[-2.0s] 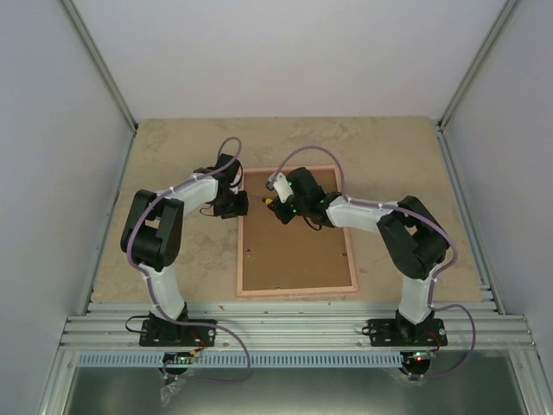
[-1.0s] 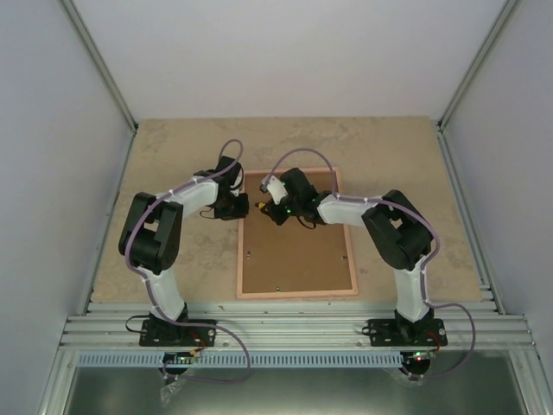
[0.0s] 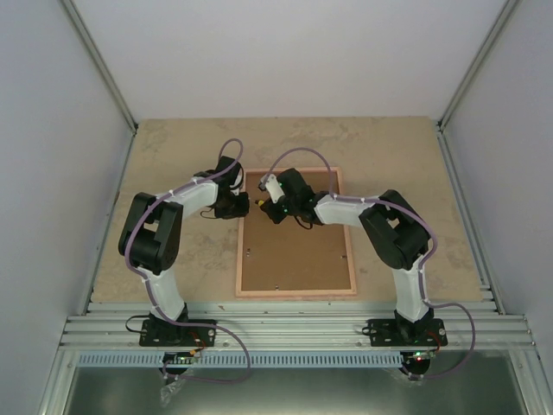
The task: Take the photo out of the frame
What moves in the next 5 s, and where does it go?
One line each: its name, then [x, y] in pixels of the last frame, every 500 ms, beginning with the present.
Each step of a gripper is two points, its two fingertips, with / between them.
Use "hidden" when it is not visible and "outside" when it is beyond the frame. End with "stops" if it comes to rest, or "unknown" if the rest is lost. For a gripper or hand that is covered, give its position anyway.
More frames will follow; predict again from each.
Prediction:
robot's left gripper: [241, 215]/[245, 215] [244, 214]/[248, 213] [247, 217]/[251, 216] [247, 225]/[251, 223] stops
robot's right gripper: [263, 207]/[266, 204] [266, 206]/[270, 204] [266, 209]/[270, 207] [266, 195]/[270, 194] [269, 214]/[273, 212] [265, 220]/[269, 218] [265, 218]/[269, 216] [264, 218]/[268, 217] [266, 211]/[270, 210] [263, 214]/[267, 213] [262, 218]/[266, 216]

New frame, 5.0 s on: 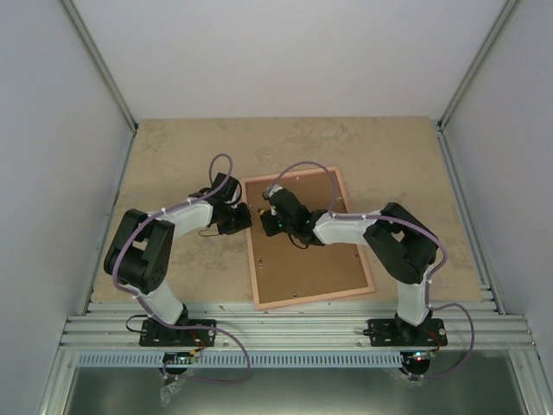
pink wooden picture frame: [302, 234] [302, 234] [302, 234] [302, 234] [302, 233] [298, 231] [295, 230] [292, 228] [292, 228] [292, 228] [303, 222]
yellow and black screwdriver: [263, 212] [262, 214] [261, 214] [267, 210] [272, 208] [284, 205] [296, 202] [307, 200] [309, 204] stops
robot's left gripper: [246, 226]/[250, 224] [246, 226]/[250, 224] [246, 226]/[250, 224] [246, 226]/[250, 224] [244, 229]/[248, 227] [241, 240]/[244, 237] [232, 208]/[249, 198] [234, 180]/[258, 182] [236, 176]/[255, 177] [245, 180]/[256, 181] [243, 189]/[250, 188]
robot's right gripper: [262, 218]/[266, 216] [262, 219]/[266, 218] [261, 219]/[265, 218] [266, 216]/[270, 215] [272, 213]/[276, 212] [288, 201]/[292, 199] [301, 200]/[305, 198] [307, 205]/[311, 203] [309, 210]/[313, 208] stops

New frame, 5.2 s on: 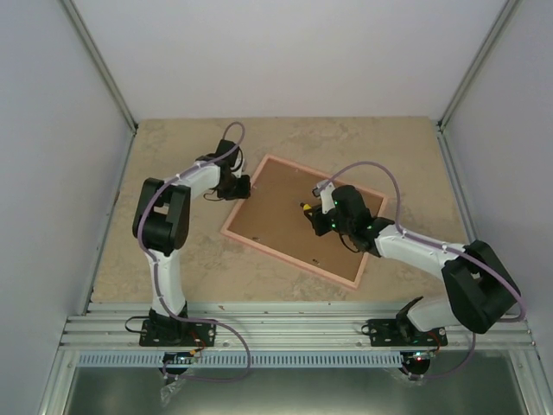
pink wooden picture frame: [308, 219] [313, 221] [318, 222] stops
yellow and black screwdriver: [306, 207] [294, 213] [282, 218] [276, 219] stops
robot's left gripper: [241, 196]/[248, 196] [244, 213]/[249, 212] [248, 221]/[254, 220] stops
robot's right gripper: [306, 212]/[310, 210] [295, 215]/[298, 213] [279, 223]/[282, 221] [276, 226]/[279, 224] [273, 221]/[276, 218] stops

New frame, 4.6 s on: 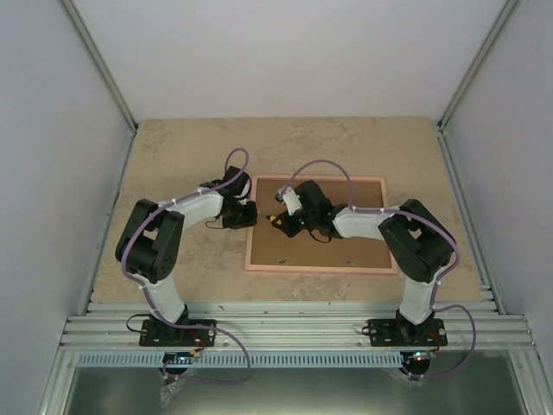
pink wooden picture frame: [320, 223] [320, 223] [320, 223] [318, 223] [310, 219] [302, 216] [301, 216] [301, 216] [303, 213] [310, 204] [314, 202]
yellow and black screwdriver: [273, 219] [275, 216] [277, 214] [282, 211] [299, 206] [315, 202] [318, 202] [319, 203] [318, 205] [316, 207] [310, 210]
robot's left gripper: [250, 225]/[254, 224] [250, 225]/[254, 224] [250, 226]/[254, 226] [250, 229]/[254, 228] [245, 241]/[249, 238] [240, 242]/[252, 234] [225, 197]/[247, 195] [229, 192]/[249, 193] [235, 193]/[247, 195] [239, 202]/[246, 202] [251, 217]/[256, 217]
robot's right gripper: [273, 223]/[276, 221] [274, 222]/[277, 220] [274, 219]/[278, 217] [281, 216]/[285, 215] [303, 205]/[307, 204] [316, 206]/[320, 205] [318, 204]/[322, 203] [318, 208]/[322, 207] [317, 209]/[321, 208] [315, 212]/[319, 210] [309, 214]/[312, 212]

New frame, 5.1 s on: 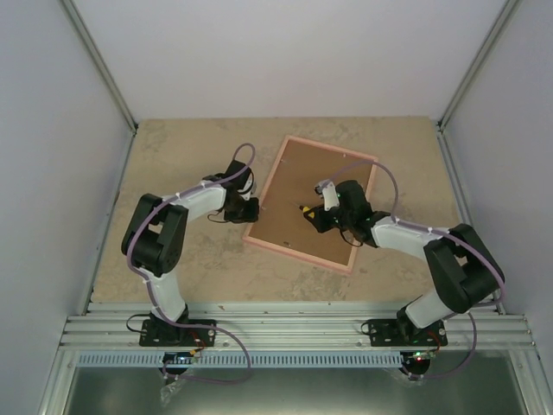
pink wooden picture frame: [314, 202] [314, 203] [314, 203] [313, 203] [312, 203] [311, 203] [310, 203] [310, 203] [311, 202] [310, 202] [303, 205]
yellow and black screwdriver: [307, 210] [290, 209] [284, 215] [282, 216] [280, 217] [279, 218] [278, 223] [277, 225] [281, 224] [287, 221] [300, 208]
robot's left gripper: [251, 220]/[256, 219] [253, 225]/[258, 225] [253, 227]/[257, 227] [253, 227]/[257, 227] [253, 227]/[257, 227] [252, 228]/[256, 228] [251, 229]/[255, 229] [251, 229]/[255, 229] [252, 229]/[256, 228] [252, 229]/[256, 229] [248, 240]/[252, 239]
robot's right gripper: [305, 214]/[309, 213] [289, 213]/[292, 212] [282, 220]/[285, 218] [279, 220]/[282, 219] [279, 222]/[282, 220] [278, 223]/[281, 221] [278, 228]/[281, 226] [279, 229]/[281, 227] [283, 229]/[286, 227] [288, 227]/[292, 225] [302, 212]/[305, 211]

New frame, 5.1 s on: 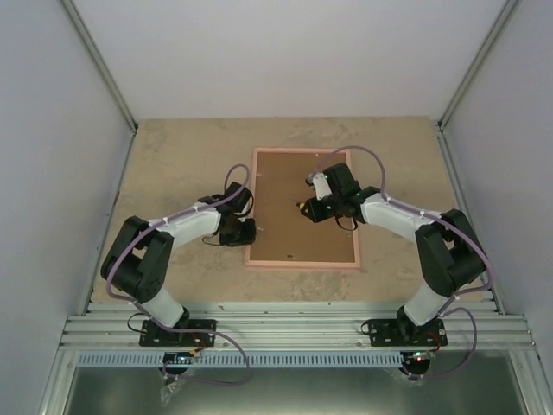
pink wooden picture frame: [302, 206] [298, 213] [296, 216] [296, 216] [299, 225] [302, 242] [303, 247] stops
yellow and black screwdriver: [302, 206] [306, 204] [310, 201] [310, 202] [305, 204] [292, 208] [280, 214] [276, 215] [273, 216] [275, 214] [277, 211]
robot's left gripper: [248, 242]/[251, 241] [236, 253]/[248, 251] [231, 208]/[250, 204] [239, 198]/[251, 196] [244, 204]/[248, 203] [250, 223]/[254, 223] stops
robot's right gripper: [302, 211]/[306, 210] [306, 212]/[310, 211] [311, 205]/[314, 204] [311, 208]/[315, 207] [307, 209]/[310, 208] [289, 213]/[292, 212] [277, 222]/[280, 220] [274, 221]/[276, 219] [273, 221]/[276, 219] [273, 220]/[276, 218] [278, 215]/[282, 214]

